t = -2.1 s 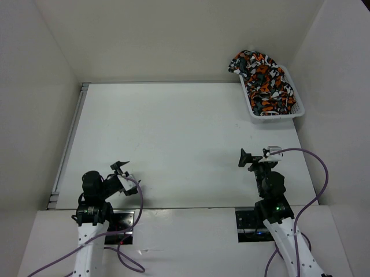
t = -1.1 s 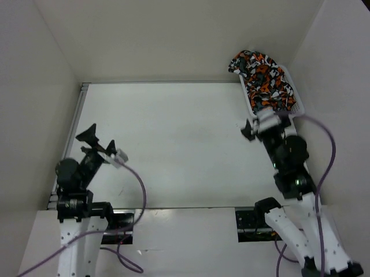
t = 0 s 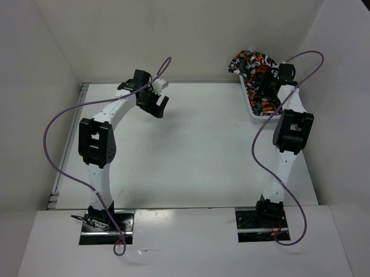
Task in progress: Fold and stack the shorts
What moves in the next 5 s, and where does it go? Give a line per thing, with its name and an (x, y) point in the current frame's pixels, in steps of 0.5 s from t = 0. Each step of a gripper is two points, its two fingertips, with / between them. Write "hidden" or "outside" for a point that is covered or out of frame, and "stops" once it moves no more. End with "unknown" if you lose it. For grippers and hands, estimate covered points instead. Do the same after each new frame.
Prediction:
orange camouflage shorts: (264, 83) (266, 81) (237, 105) (208, 128) (187, 140) (187, 140) (187, 140) (187, 125) (192, 105) stops
robot's left gripper: (148, 108)/(162, 116) (149, 104)/(163, 113) (126, 74)/(146, 85) (101, 82)/(123, 89) (114, 94)/(132, 102) (175, 127)/(184, 142) (183, 137)/(189, 145) (167, 141)/(167, 141) (140, 140)/(150, 147) (171, 84)/(184, 94) (176, 100)/(187, 108)
robot's right gripper: (257, 91)/(267, 96) (273, 72)/(273, 72) outside (193, 79)/(193, 79) (171, 101)/(189, 97) (215, 150)/(232, 150) (210, 163)/(217, 165) (211, 109)/(211, 109) (200, 83)/(218, 81) (224, 99)/(238, 101) (221, 112)/(236, 114)

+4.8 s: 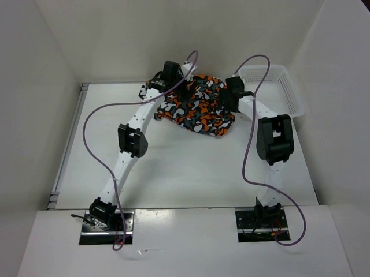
orange camouflage shorts: (193, 104) (194, 106) (188, 117) (186, 140) (186, 140) (186, 140) (185, 140) (185, 140) (184, 140) (185, 138) (178, 79)
robot's left gripper: (180, 86)/(192, 96) (177, 104)/(184, 109) (172, 113)/(172, 113) (146, 156)/(152, 169) (154, 130)/(164, 144) (156, 144)/(163, 156) (158, 144)/(165, 155) (163, 140)/(167, 147) (158, 144)/(163, 151) (164, 146)/(164, 146) (122, 42)/(122, 42)
robot's right gripper: (222, 109)/(237, 111) (224, 121)/(230, 122) (228, 128)/(228, 128) (230, 137)/(238, 138) (232, 136)/(250, 137) (229, 147)/(244, 151) (227, 147)/(231, 149) (227, 146)/(232, 148) (228, 145)/(232, 147) (230, 145)/(230, 145) (232, 61)/(232, 61)

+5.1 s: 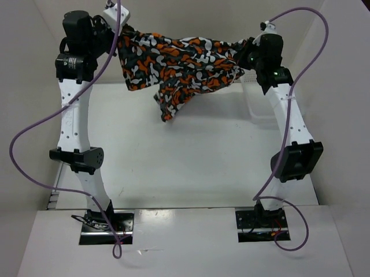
orange camouflage shorts: (176, 68) (186, 110) (182, 126) (185, 121) (191, 116) (197, 117) (196, 117) (195, 119) (189, 128) (185, 141) (185, 141)
robot's left gripper: (119, 35)/(119, 35) (129, 120)/(129, 120) (130, 149)/(130, 149) (145, 97)/(145, 97) (162, 80)/(162, 80) (166, 73)/(179, 82) (143, 88)/(156, 95) (154, 113)/(164, 117) (153, 139)/(153, 139) (133, 146)/(144, 150) (141, 118)/(152, 123)
robot's right gripper: (235, 56)/(235, 56) (234, 122)/(234, 122) (231, 140)/(231, 140) (229, 124)/(229, 124) (228, 134)/(228, 134) (234, 109)/(247, 119) (226, 103)/(243, 108) (202, 121)/(212, 118) (203, 136)/(203, 136) (186, 136)/(200, 128) (225, 136)/(239, 128)

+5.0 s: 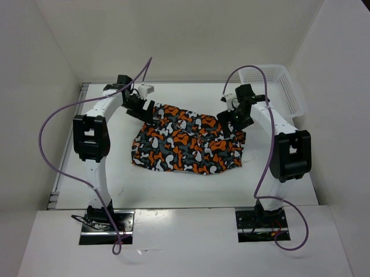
orange camouflage shorts: (185, 141) (185, 141) (184, 139) (184, 126) (189, 125) (193, 128) (193, 128) (195, 125) (189, 127) (185, 129) (184, 129)
robot's left gripper: (141, 118)/(153, 123) (153, 120)/(158, 123) (158, 123)/(158, 123) (162, 88)/(162, 88) (164, 92)/(164, 92) (153, 89)/(165, 95) (171, 105)/(179, 113) (164, 119)/(173, 125) (154, 126)/(164, 133) (143, 128)/(154, 134) (142, 121)/(154, 127)
robot's right gripper: (225, 136)/(240, 129) (228, 147)/(239, 141) (233, 147)/(233, 147) (241, 135)/(241, 135) (241, 126)/(242, 126) (251, 101)/(255, 101) (219, 131)/(219, 131) (230, 129)/(230, 129) (227, 122)/(227, 121) (223, 121)/(237, 123) (225, 130)/(237, 137)

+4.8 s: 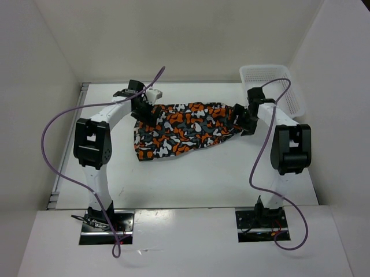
orange camouflage shorts: (183, 129) (185, 130) (187, 130) (184, 130) (178, 129) (172, 125) (173, 125) (169, 128) (166, 128) stops
robot's left gripper: (144, 120)/(155, 127) (140, 121)/(152, 127) (139, 122)/(151, 127) (140, 127)/(153, 133) (151, 125)/(163, 132) (156, 123)/(164, 128) (157, 123)/(165, 126) (152, 121)/(163, 125) (136, 105)/(152, 110) (141, 90)/(155, 95) (159, 123)/(167, 126)
robot's right gripper: (227, 128)/(241, 134) (229, 129)/(240, 135) (239, 135)/(239, 135) (243, 127)/(243, 127) (217, 108)/(217, 108) (176, 111)/(176, 111) (163, 122)/(163, 122) (156, 135)/(157, 134) (149, 145)/(157, 136) (154, 121)/(154, 120) (178, 140)/(178, 140)

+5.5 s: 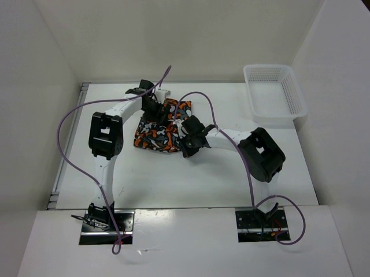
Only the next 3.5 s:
robot's left gripper: (156, 122)/(167, 126) (152, 101)/(164, 107) (151, 141)/(157, 143) (148, 137)/(161, 143) (134, 112)/(149, 117) (112, 122)/(129, 122) (77, 140)/(95, 134) (69, 142)/(87, 134)
robot's right gripper: (184, 156)/(184, 156) (186, 144)/(186, 144) (209, 126)/(209, 126) (214, 118)/(216, 117) (200, 125)/(210, 123) (192, 124)/(206, 122) (248, 115)/(268, 113) (249, 127)/(270, 125)

